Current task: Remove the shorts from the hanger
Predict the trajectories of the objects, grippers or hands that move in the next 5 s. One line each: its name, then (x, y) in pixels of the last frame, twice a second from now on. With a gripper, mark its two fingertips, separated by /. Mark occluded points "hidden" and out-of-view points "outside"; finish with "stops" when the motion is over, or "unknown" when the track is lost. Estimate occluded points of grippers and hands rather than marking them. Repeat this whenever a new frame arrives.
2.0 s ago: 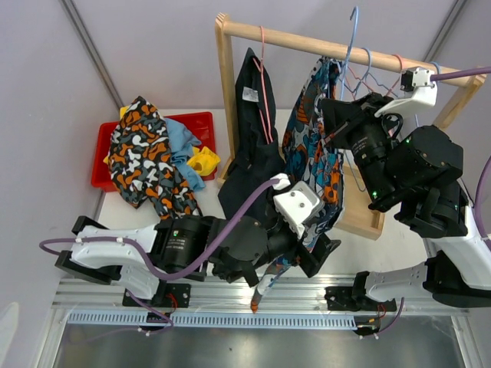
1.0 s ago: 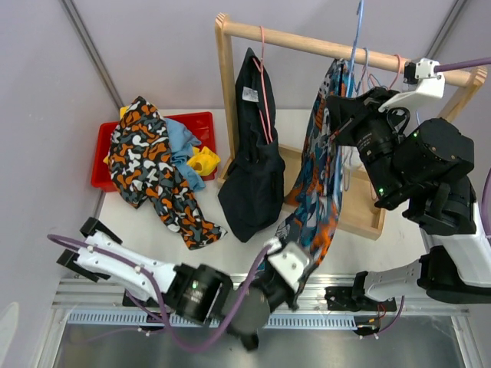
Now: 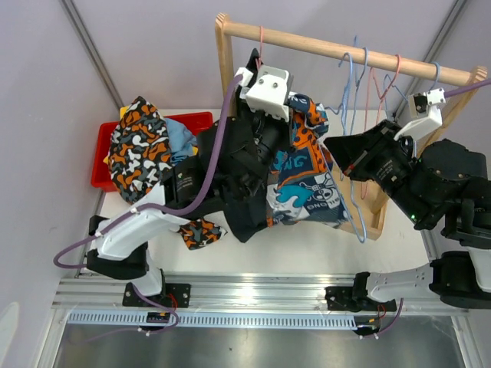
blue and orange patterned shorts: (305, 169) (298, 252) (293, 270) (244, 236) (195, 202) (165, 177) (144, 152) (164, 159) (163, 158) (160, 157) (158, 157)
dark shorts: (252, 157) (248, 159) (248, 156) (250, 155) (252, 153) (251, 153) (251, 154) (252, 155) (251, 155) (249, 148) (267, 152)
pink wire hanger: (259, 92) (255, 88) (261, 85) (263, 84) (265, 83) (265, 83) (265, 83) (267, 83) (263, 83) (254, 87) (266, 89)
blue wire hanger: (345, 149) (362, 112) (349, 105) (343, 108) (336, 111) (328, 106) (328, 104) (334, 104) (334, 105) (325, 107) (325, 107)
blue wire hanger: (353, 117) (349, 119) (356, 115) (355, 114) (354, 113) (356, 112) (362, 111) (364, 111) (362, 111) (352, 114) (351, 115)
pink wire hanger: (376, 123) (376, 123) (376, 118) (377, 117) (377, 115) (375, 113) (373, 112) (378, 113) (380, 113) (375, 117) (376, 119)
blue wire hanger: (409, 134) (404, 134) (406, 130) (407, 128) (408, 127) (406, 125) (404, 124) (411, 124) (413, 126) (408, 129) (409, 130)
robot's left gripper: (295, 105)/(295, 105) (316, 267)/(316, 267) (284, 215)/(284, 215) (209, 127)/(209, 127) (158, 121)/(158, 121) (113, 87)/(113, 87) (80, 62)/(80, 62) (121, 123)/(146, 114) (135, 140)/(165, 133) (150, 164)/(178, 159) (182, 151)/(210, 158)
robot's right gripper: (328, 138)/(328, 138) (360, 92)/(361, 92) (340, 83)/(341, 83) (336, 99)/(336, 99) (325, 106)/(326, 106) (306, 120)/(331, 128) (318, 134)/(344, 137) (273, 118)/(295, 106) (250, 103)/(271, 98) (255, 102)/(255, 102) (269, 94)/(269, 94)

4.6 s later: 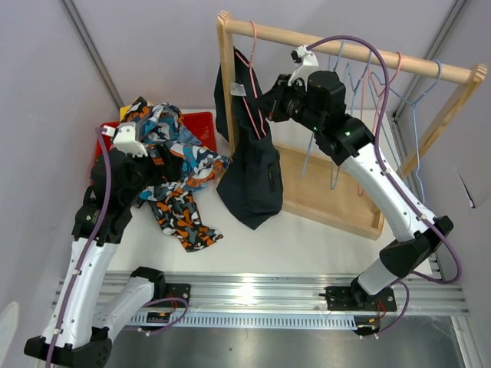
dark shorts: (249, 146) (274, 155) (300, 164) (301, 167) (292, 162) (300, 219) (312, 272) (303, 266) (244, 213) (164, 127) (164, 135)
pink wire hanger: (252, 88) (272, 90) (293, 91) (296, 92) (307, 93) (306, 181) (248, 252) (211, 261) (204, 262) stops
blue wire hanger: (322, 107) (326, 107) (330, 107) (330, 104) (328, 106) (328, 106) (332, 105) (333, 107) (324, 107) (329, 107) (301, 111)
blue wire hanger: (349, 115) (352, 115) (355, 115) (354, 115) (352, 115) (353, 115) (359, 116) (353, 115) (353, 115) (357, 115) (343, 100)
blue wire hanger: (407, 130) (410, 130) (413, 130) (411, 130) (410, 130) (407, 130) (409, 133) (405, 130) (409, 130) (407, 130) (402, 160)
wooden clothes rack: (330, 129) (330, 129) (330, 129) (330, 129) (330, 129) (330, 129) (330, 129) (330, 129) (330, 129) (330, 129) (324, 141)
robot's left gripper: (153, 161)/(182, 159) (207, 149)/(234, 162) (274, 169)/(298, 195) (305, 185)/(330, 215) (325, 193)/(325, 193) (328, 263)/(328, 263) (308, 272)/(308, 272) (300, 276)/(300, 276) (198, 96)/(198, 96) (147, 30)/(147, 30) (115, 73)/(146, 67)
robot's right gripper: (255, 102)/(255, 102) (287, 85)/(287, 85) (323, 93)/(323, 93) (306, 102)/(306, 102) (312, 107)/(312, 107) (329, 86)/(329, 86) (354, 87)/(354, 87) (250, 183)/(279, 173) (289, 166)/(317, 162) (277, 179)/(304, 174) (257, 197)/(279, 183)

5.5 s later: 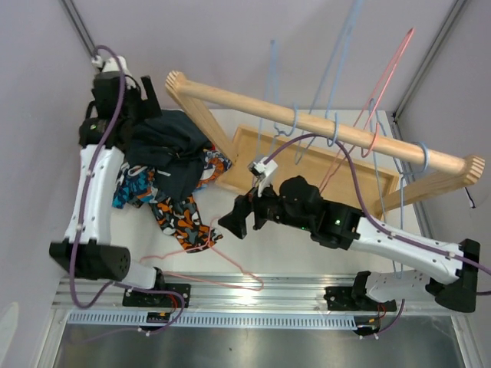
pink wire hanger: (204, 262) (204, 262) (204, 262) (204, 262) (204, 262) (204, 262) (204, 262) (204, 262) (201, 264) (215, 264) (228, 251)
blue wire hanger: (272, 115) (272, 88) (314, 103) (291, 103) (308, 106) (305, 106) (306, 106) (300, 106) (296, 106) stops
blue wire hanger: (328, 84) (328, 122) (343, 115) (338, 113) (344, 119) (340, 119) (343, 119) (345, 119) (334, 119) (339, 119) (331, 116)
pink wire hanger: (368, 113) (372, 145) (377, 123) (377, 129) (378, 132) (376, 130) (378, 130) (380, 130) (372, 129) (371, 125) (368, 121)
blue wire hanger: (395, 192) (399, 157) (409, 138) (408, 138) (401, 137) (420, 139) (415, 140) (409, 140) (403, 138) (398, 134) (396, 132)
wooden clothes rack: (317, 153) (328, 142) (326, 133) stops
robot's left gripper: (124, 112)/(155, 105) (131, 105)/(162, 100) (133, 110)/(164, 106) (133, 114)/(165, 111) (130, 126)/(162, 123) (134, 140)/(165, 138) (138, 149)/(169, 149) (138, 153)/(169, 154) (137, 155)/(167, 157) (152, 157)/(180, 165) (197, 163)/(208, 185)
robot's right gripper: (219, 222)/(239, 204) (227, 189)/(251, 176) (261, 178)/(288, 169) (276, 169)/(304, 160) (208, 245)/(230, 219) (202, 254)/(223, 236) (206, 260)/(224, 247) (208, 260)/(219, 251) (212, 255)/(213, 254) (226, 252)/(226, 252) (249, 238)/(249, 238)

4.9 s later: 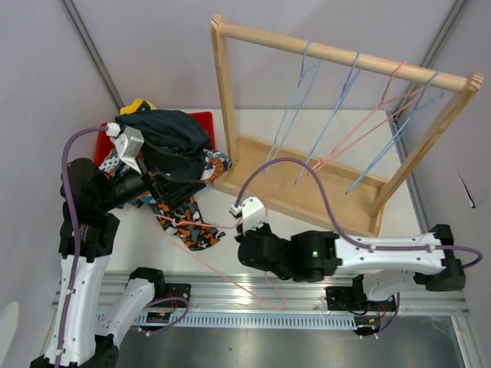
pink wire hanger: (226, 251) (236, 246) (246, 238) (251, 236) (235, 206) (212, 168) (194, 130) (219, 104) (244, 82) (260, 89) (261, 79)
blue wire hanger: (295, 107) (298, 109) (297, 107) (296, 109) (296, 109) (298, 109) (302, 109) (304, 109) (305, 109) (294, 114) (294, 107)
robot's left gripper: (191, 160)/(205, 181) (220, 183)/(220, 205) (241, 206)/(240, 219) (243, 215)/(243, 215) (224, 188)/(224, 188) (180, 169)/(180, 169) (181, 123)/(181, 123) (220, 88)/(220, 88) (239, 67)/(239, 67) (248, 88)/(250, 89) (204, 91)/(238, 111)
robot's right gripper: (244, 238)/(244, 238) (260, 237)/(260, 237) (261, 222)/(261, 222) (267, 218)/(267, 218) (267, 223)/(299, 204) (291, 215)/(323, 198) (303, 213)/(333, 199) (314, 213)/(343, 201) stops

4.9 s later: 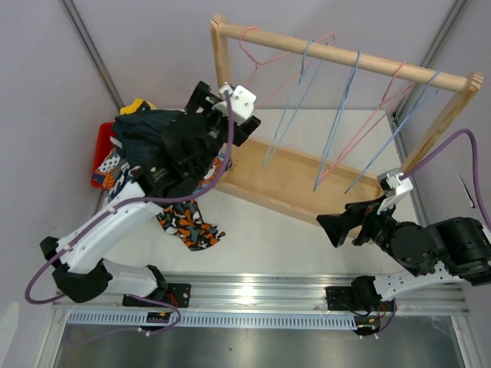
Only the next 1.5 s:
pink wire hanger: (262, 78) (253, 83) (255, 84) (257, 84)
robot's left gripper: (211, 90)/(244, 111) (141, 124)/(178, 140) (127, 169)/(162, 171) (114, 181)/(148, 178)
robot's right gripper: (317, 216)/(344, 205) (335, 195)/(354, 173) (356, 163)/(395, 151) (380, 167)/(414, 161)

